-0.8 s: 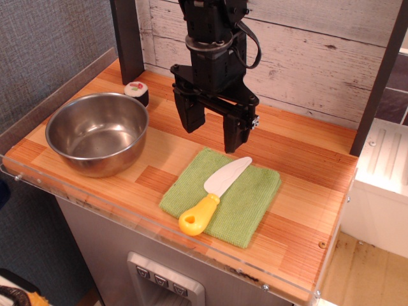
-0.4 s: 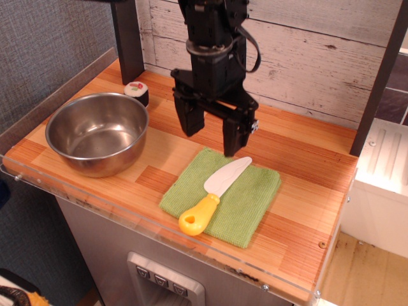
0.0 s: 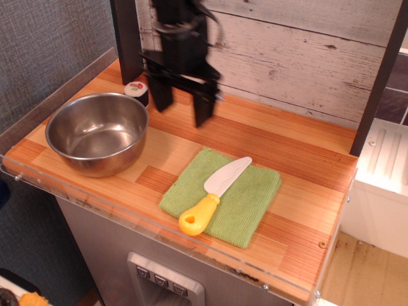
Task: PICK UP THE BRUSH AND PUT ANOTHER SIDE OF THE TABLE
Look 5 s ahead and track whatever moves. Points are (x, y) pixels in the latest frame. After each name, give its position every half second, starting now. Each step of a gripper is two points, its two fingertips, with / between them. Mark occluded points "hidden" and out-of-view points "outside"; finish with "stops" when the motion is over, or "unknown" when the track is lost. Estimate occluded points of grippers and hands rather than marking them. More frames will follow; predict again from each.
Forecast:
toy sushi roll: (136, 95) (136, 95) (136, 95) (136, 95) (139, 95) (142, 94) (177, 79) (260, 91) (310, 129) (314, 142) (304, 142)
black robot gripper: (163, 109)/(201, 124) (117, 93)/(156, 103) (92, 80)/(132, 86) (102, 77)/(141, 82) (120, 88)/(151, 93) (130, 89)/(152, 93) (168, 72)/(182, 77) (252, 82)/(267, 88) (302, 119)/(318, 126) (305, 134)/(323, 141) (290, 133)/(317, 142)

